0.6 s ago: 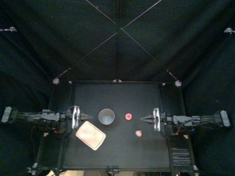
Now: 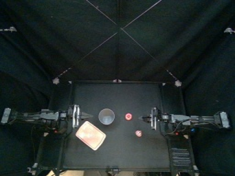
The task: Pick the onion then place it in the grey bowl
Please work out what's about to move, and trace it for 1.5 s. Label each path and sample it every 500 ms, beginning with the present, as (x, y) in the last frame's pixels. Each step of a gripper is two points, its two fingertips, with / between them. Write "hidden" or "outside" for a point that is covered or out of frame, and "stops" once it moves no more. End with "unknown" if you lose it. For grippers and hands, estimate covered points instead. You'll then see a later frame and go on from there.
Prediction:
right gripper: (138, 118)/(138, 118) (138, 127)/(140, 118) (140, 133)/(139, 124) (138, 136)/(137, 128)

